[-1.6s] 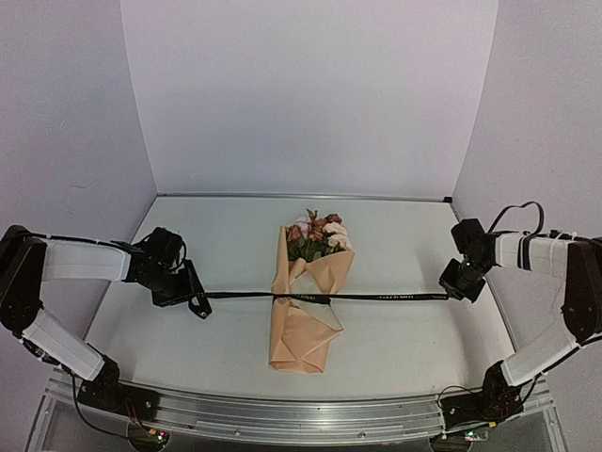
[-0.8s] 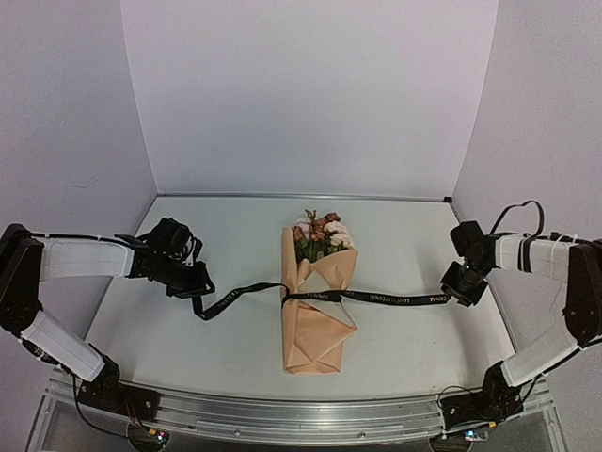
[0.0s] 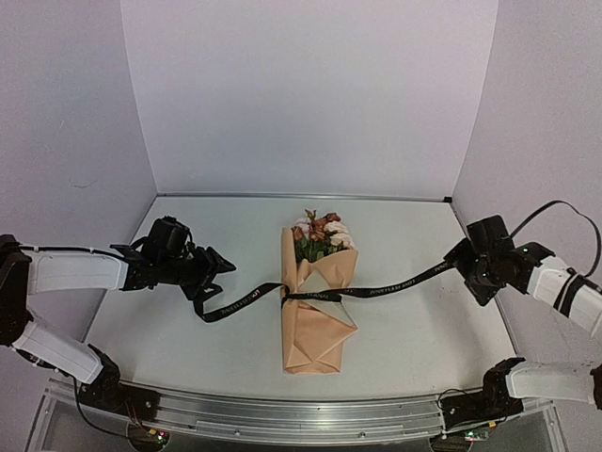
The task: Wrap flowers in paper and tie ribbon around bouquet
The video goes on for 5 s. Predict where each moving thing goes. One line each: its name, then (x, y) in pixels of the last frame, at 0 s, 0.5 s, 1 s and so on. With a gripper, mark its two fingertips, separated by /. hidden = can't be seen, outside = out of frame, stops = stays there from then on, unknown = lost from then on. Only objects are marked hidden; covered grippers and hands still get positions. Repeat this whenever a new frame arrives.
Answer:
black printed ribbon: (317, 296) (315, 295) (313, 295) (312, 295) (312, 295) (312, 295) (311, 293) (308, 289) (304, 289) (299, 289) (296, 289)
left gripper: (236, 268)/(222, 290) (247, 274)/(235, 299) (258, 279)/(249, 308) (263, 280)/(260, 308) (268, 285)/(267, 301) (268, 288)/(266, 292) (259, 274)/(257, 278) (273, 258)/(271, 262) (286, 261)/(284, 265) stops
right gripper: (445, 258)/(466, 283) (420, 264)/(441, 290) (396, 269)/(416, 297) (375, 271)/(391, 298) (363, 278)/(371, 295) (360, 286)/(361, 292) (371, 282)/(372, 287) (371, 260)/(374, 266) (359, 248)/(362, 254) (346, 238)/(349, 244) (338, 250)/(342, 256)

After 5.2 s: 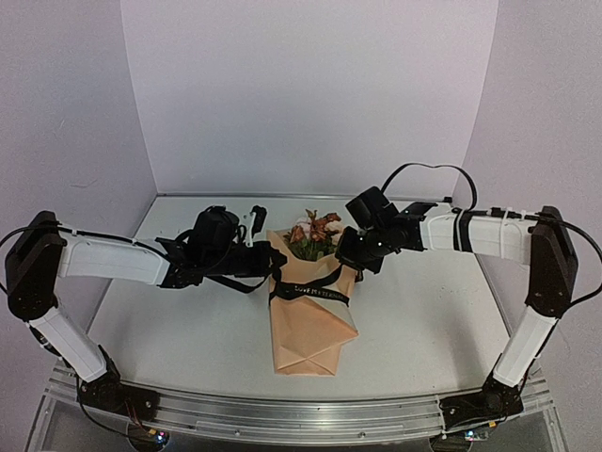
left gripper: (287, 258)/(285, 263) (281, 259)/(279, 264) (279, 260)/(278, 265) (281, 261)/(279, 266) (282, 262)/(280, 266) (283, 263)/(281, 268) (282, 264)/(281, 268) (275, 267)/(273, 272) (273, 268)/(271, 273) (279, 263)/(277, 268) (285, 259)/(283, 263)
right gripper: (337, 257)/(340, 263) (339, 266)/(343, 271) (340, 269)/(345, 273) (341, 267)/(346, 272) (341, 266)/(346, 271) (341, 266)/(346, 271) (342, 267)/(347, 272) (348, 271)/(353, 276) stops

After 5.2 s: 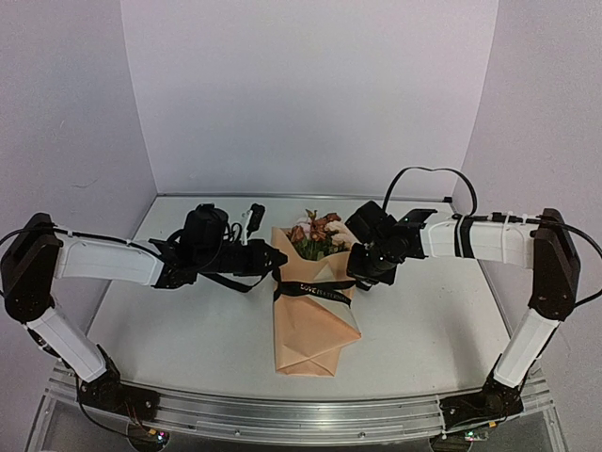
flower bouquet in peach paper: (313, 295) (313, 295) (313, 295) (315, 295) (318, 297) (318, 297) (318, 297) (321, 297) (330, 300) stops
black printed ribbon: (296, 289) (295, 289) (296, 290) (298, 290) (301, 290) (300, 291) (301, 293) (311, 290) (324, 298) (318, 300) (319, 298)
left gripper: (288, 257)/(286, 261) (290, 248)/(289, 253) (294, 252)/(292, 257) (295, 261)/(293, 266) (307, 275)/(305, 279) (303, 272)/(301, 277) (302, 266)/(299, 269) (339, 275)/(336, 279) (377, 325)/(373, 332) (350, 276)/(336, 296) (352, 281)/(352, 291)
right gripper: (349, 275)/(354, 280) (347, 275)/(352, 280) (342, 276)/(347, 281) (336, 267)/(341, 272) (334, 247)/(338, 252) (333, 248)/(338, 253) (337, 262)/(342, 266) (319, 238)/(324, 243) (301, 248)/(305, 252) (306, 242)/(311, 246) (317, 241)/(322, 246)

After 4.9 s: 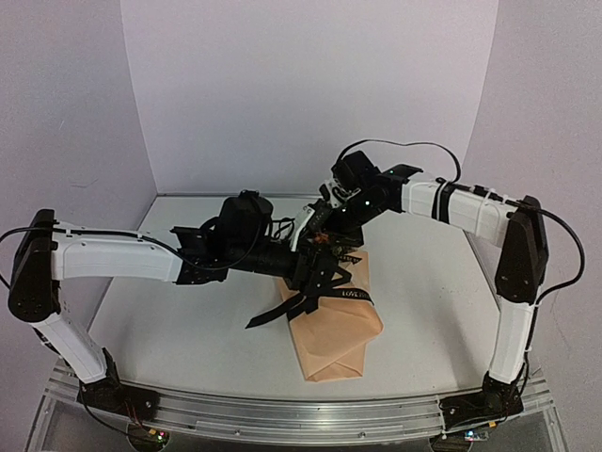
black printed ribbon: (318, 295) (321, 307) (321, 317) (318, 319) (316, 320) (314, 320) (314, 320) (314, 320) (320, 319) (329, 318) (332, 319)
left gripper: (351, 274)/(349, 280) (356, 300)/(360, 322) (354, 340)/(353, 347) (342, 328)/(340, 334) (297, 286)/(295, 291) (249, 241)/(248, 246) (248, 246)/(247, 251) (247, 248)/(246, 252) (263, 242)/(262, 246) (287, 233)/(286, 237) (293, 249)/(290, 253)
right gripper: (314, 239)/(319, 244) (325, 246)/(330, 251) (332, 269)/(337, 273) (319, 285)/(323, 290) (296, 296)/(302, 300) (274, 307)/(281, 310) (275, 318)/(285, 320) (277, 321)/(284, 323) (301, 307)/(307, 309) (337, 285)/(342, 287) (357, 283)/(363, 286)

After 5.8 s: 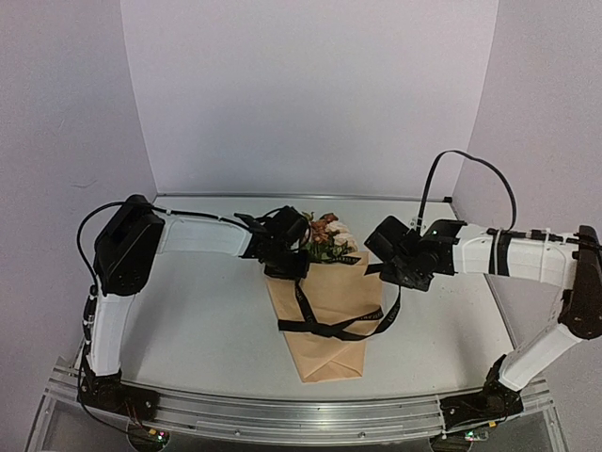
flower bouquet in peach paper: (325, 298) (323, 296) (320, 294) (314, 288) (306, 285) (304, 285) stops
black printed ribbon: (338, 319) (327, 312) (314, 303) (301, 298) (293, 301) stops
left gripper: (303, 275)/(297, 279) (271, 277)/(267, 282) (233, 280)/(230, 285) (183, 282)/(181, 286) (146, 288)/(143, 291) (143, 284)/(140, 294) (164, 266)/(152, 285) (209, 270)/(194, 296) (252, 284)/(243, 312) (270, 294)/(268, 305) (267, 294)/(265, 298)
right gripper: (389, 280)/(395, 283) (395, 271)/(400, 275) (407, 273)/(411, 277) (437, 291)/(440, 295) (462, 302)/(464, 306) (467, 300)/(472, 311) (443, 286)/(456, 310) (398, 289)/(414, 315) (371, 296)/(384, 319) (362, 298)/(372, 319) (365, 306)/(368, 314)

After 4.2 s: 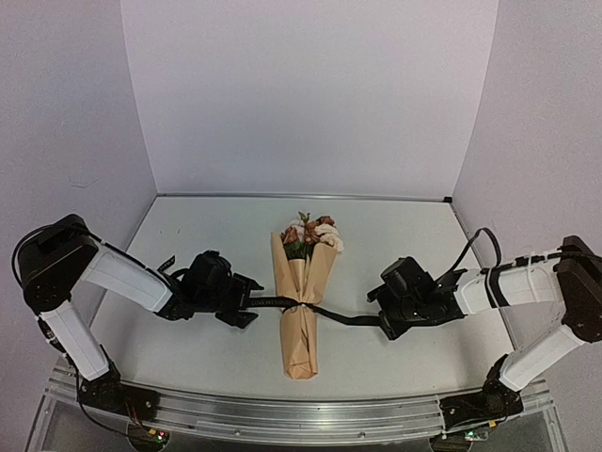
flower bouquet in peach paper: (304, 285) (303, 285) (294, 284) (277, 278) (292, 284) (293, 285) stops
black printed ribbon: (294, 305) (294, 305) (288, 304) (274, 306) (290, 304) (291, 305) (291, 305) (289, 306) (287, 307) (285, 308) (292, 309)
left gripper: (263, 288)/(258, 315) (271, 295)/(269, 302) (259, 295)/(257, 299) (235, 300)/(232, 304) (264, 303)/(262, 308) (266, 307)/(264, 312) (264, 309)/(262, 312) (254, 306)/(252, 310) (244, 304)/(242, 308) (234, 301)/(232, 305) (257, 279)/(255, 283)
right gripper: (367, 296)/(380, 319) (362, 300)/(370, 318) (371, 307)/(373, 313) (385, 305)/(389, 313) (343, 295)/(357, 317) (325, 301)/(338, 318) (308, 308)/(311, 314) (315, 308)/(318, 314) (323, 308)/(324, 313) (330, 308)/(331, 313) (357, 313)/(358, 317)

